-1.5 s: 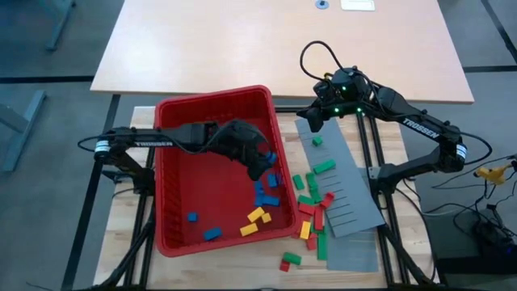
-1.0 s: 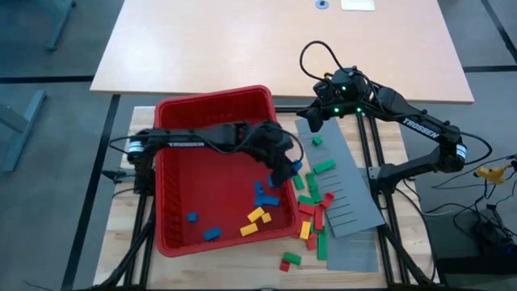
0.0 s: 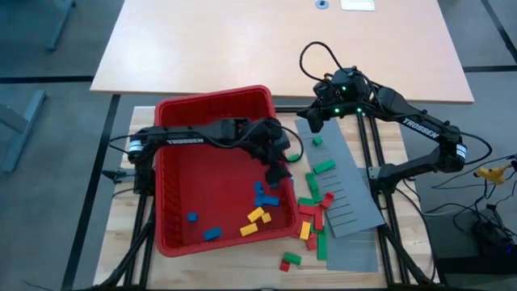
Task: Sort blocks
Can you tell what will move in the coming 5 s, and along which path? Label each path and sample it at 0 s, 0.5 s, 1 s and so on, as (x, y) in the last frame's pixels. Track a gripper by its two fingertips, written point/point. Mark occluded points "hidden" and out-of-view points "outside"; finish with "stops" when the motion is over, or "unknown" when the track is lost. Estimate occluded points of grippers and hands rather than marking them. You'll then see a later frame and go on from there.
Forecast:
blue arch block: (258, 199) (258, 199) (258, 199) (258, 199) (258, 199) (258, 199) (259, 199) (260, 197) (262, 186) (279, 161) (291, 172)
blue cube: (258, 186) hidden hidden hidden (258, 186) hidden hidden hidden (243, 188) stops
left gripper: (284, 177)/(290, 163) (269, 181)/(275, 169) (254, 185)/(261, 174) (254, 190)/(261, 180) (253, 195)/(262, 186) (253, 198)/(263, 193) (254, 200)/(264, 196) (255, 197)/(263, 195) (258, 186)/(265, 183) (274, 161)/(277, 154) (285, 170)/(291, 163)

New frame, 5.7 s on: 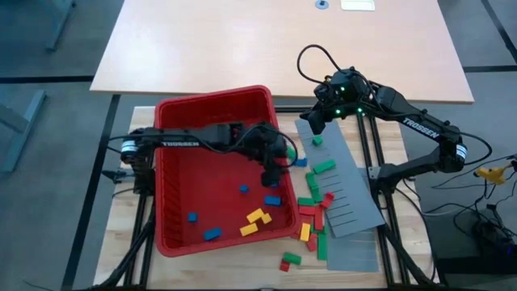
blue cube: (244, 188) (244, 188) (244, 188) hidden hidden hidden (279, 159) (286, 165) (293, 167) (300, 168) (311, 173)
left gripper: (281, 171)/(288, 158) (258, 175)/(265, 163) (243, 180)/(251, 170) (240, 187)/(250, 179) (240, 190)/(249, 184) (245, 183)/(252, 177) (269, 167)/(275, 160) (283, 169)/(289, 161) (289, 171)/(294, 163) (285, 170)/(290, 160) (268, 168)/(274, 157)

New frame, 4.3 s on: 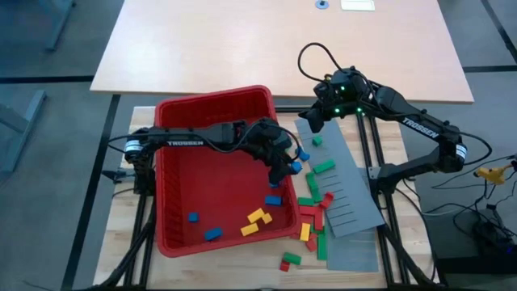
blue cube: (296, 167) (307, 171) (318, 176) stops
left gripper: (292, 171)/(296, 162) (275, 169)/(281, 158) (258, 167)/(265, 154) (218, 182)/(228, 173) (185, 196)/(198, 191) (184, 211)/(199, 209) (187, 217)/(201, 217) (187, 219)/(202, 221) (185, 217)/(197, 218) (187, 212)/(195, 214) (209, 182)/(216, 177)

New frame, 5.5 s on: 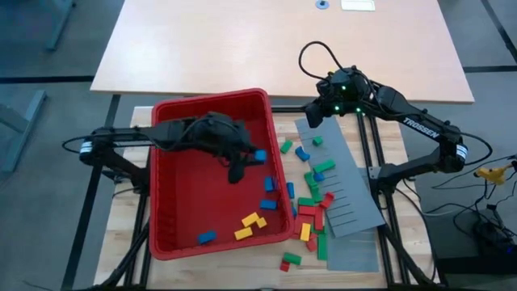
blue rectangular block: (290, 190) (290, 190) (291, 190) (296, 190) (302, 190) (306, 190) stops
blue cube: (260, 155) (285, 156) (305, 159) (301, 170) (298, 181) (296, 190) stops
blue rectangular block: (268, 205) (269, 205) (270, 205) (270, 205) (270, 205) (270, 205) (270, 205) (270, 205) (270, 205) (270, 202) (277, 195)
left gripper: (256, 160)/(258, 150) (282, 161)/(284, 151) (299, 164)/(302, 153) (283, 173)/(287, 161) (267, 181)/(271, 169) (255, 190)/(259, 176) (259, 199)/(264, 184) (263, 206)/(268, 194) (264, 208)/(268, 198) (265, 206)/(268, 198) (271, 199)/(274, 191)

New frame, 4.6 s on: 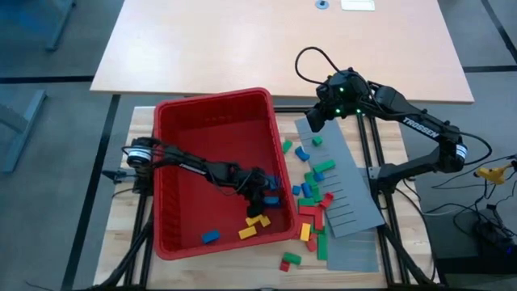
blue rectangular block: (271, 201) (278, 193) (286, 185) (293, 177) (303, 194) (294, 198) stops
left gripper: (265, 205)/(268, 197) (272, 198)/(275, 189) (280, 190)/(282, 181) (287, 182)/(288, 172) (295, 194)/(299, 179) (284, 182)/(288, 167) (271, 170)/(275, 155) (269, 175)/(274, 161) (267, 180)/(274, 168) (266, 185)/(273, 174) (267, 186)/(274, 177)

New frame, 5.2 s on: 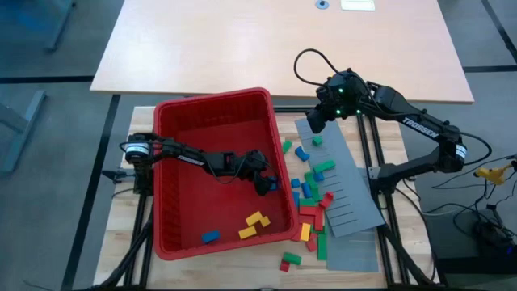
blue block: (271, 183) (271, 183) (271, 183) (267, 185) (262, 183) (261, 182) hidden hidden hidden hidden (280, 143)
left gripper: (267, 186)/(275, 178) (267, 186)/(274, 178) (264, 187)/(272, 178) (261, 187)/(268, 179) (254, 180)/(263, 172) (255, 182)/(264, 174) (259, 185)/(268, 177) (262, 187)/(270, 180) (264, 183)/(271, 177) (269, 171)/(272, 164) (273, 158)/(274, 151)

